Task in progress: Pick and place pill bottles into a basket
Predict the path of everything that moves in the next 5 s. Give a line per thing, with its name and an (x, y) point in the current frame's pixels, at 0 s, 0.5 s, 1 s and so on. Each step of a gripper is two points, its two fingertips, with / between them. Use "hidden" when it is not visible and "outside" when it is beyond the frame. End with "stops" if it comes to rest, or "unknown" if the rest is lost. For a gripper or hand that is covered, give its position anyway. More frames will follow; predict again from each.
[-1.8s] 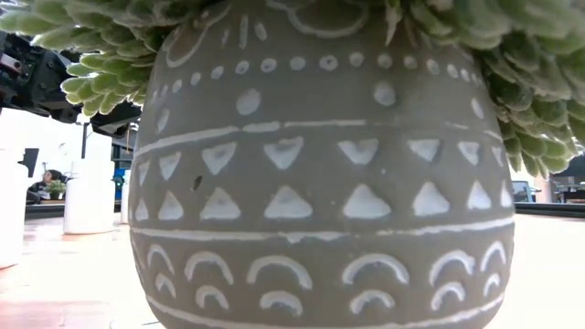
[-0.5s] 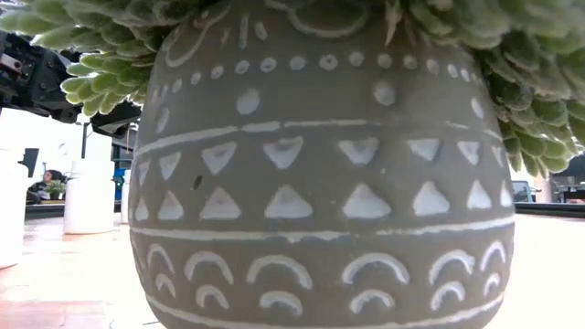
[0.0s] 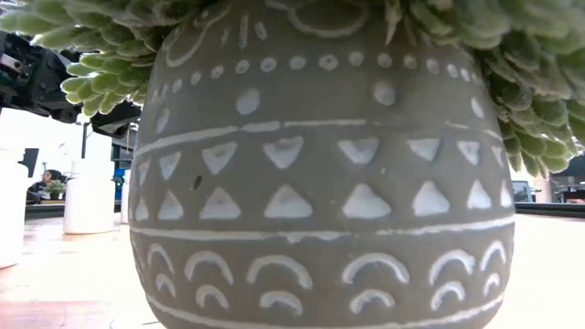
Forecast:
robot's right gripper: (223, 147)/(236, 155) (216, 168)/(232, 175) (215, 167)/(230, 174) (218, 170)/(229, 175) (217, 169)/(225, 173) (220, 137)/(226, 143) (231, 109)/(236, 116) (261, 92)/(265, 101) (287, 114)/(289, 122) (296, 130)/(298, 137) (296, 136)/(297, 142)

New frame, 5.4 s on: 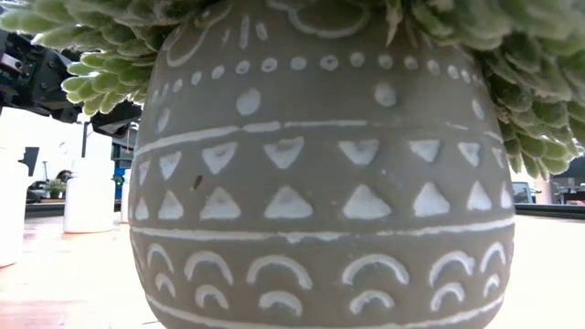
robot's right gripper: (294, 147)/(295, 152) (301, 153)/(301, 157) (301, 154)/(302, 158) (303, 154)/(303, 159) (300, 150)/(300, 155) (272, 108)/(275, 118) (247, 58)/(252, 72) (249, 61)/(255, 76) (265, 94)/(273, 105) (314, 32)/(311, 49) outside/(355, 16)

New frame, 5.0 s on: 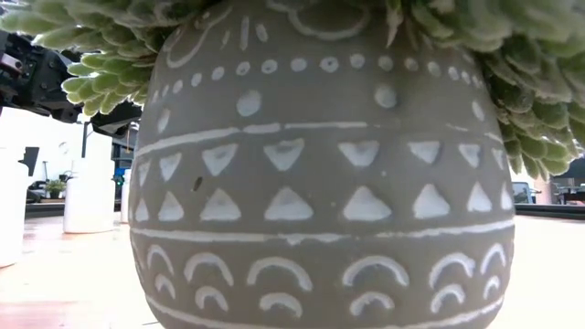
robot's left gripper: (142, 113)/(118, 100) (142, 113)/(118, 100) (142, 113)/(118, 100) (142, 113)/(118, 99) (143, 112)/(118, 99) (143, 112)/(118, 98) (143, 111)/(118, 98) (143, 111)/(118, 97) (143, 111)/(118, 97) (150, 90)/(128, 72) (152, 57)/(131, 33)
robot's right gripper: outside/(355, 16) outside outside outside (461, 22)/(444, 36) (448, 39)/(436, 52) (447, 75)/(435, 82) stops

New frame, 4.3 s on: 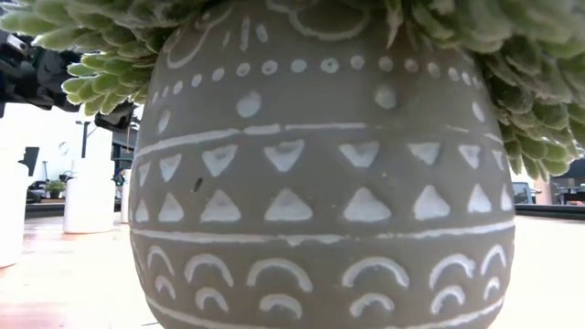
robot's left gripper: (145, 101)/(122, 84) (153, 71)/(132, 50) (147, 24)/outside outside outside outside outside outside outside outside outside

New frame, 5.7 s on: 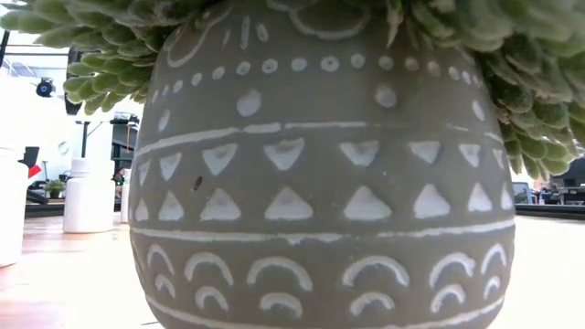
white pill bottle: (7, 197) (7, 197) (7, 197) (11, 187) (29, 135) (126, 90) hidden hidden hidden hidden hidden
robot's left gripper: (84, 64)/outside (58, 118)/outside (50, 139)/outside (29, 137)/outside (55, 107)/outside (145, 50)/(104, 37) (218, 47)/(193, 38) (253, 77)/(231, 74) (268, 107)/(249, 105) (270, 136)/(251, 136) (265, 162)/(243, 161)

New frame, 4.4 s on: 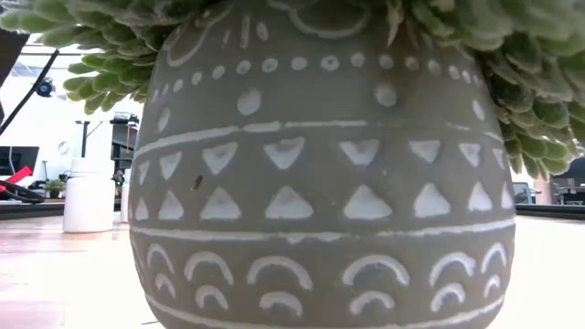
robot's left gripper: (269, 131)/(251, 130) (264, 161)/(244, 161) (267, 154)/(242, 153) (285, 89)/(265, 84) (277, 97)/(256, 93) (254, 98)/(232, 92) (239, 15)/outside (156, 51)/(129, 33) (130, 63)/(96, 35) outside (14, 8)/outside

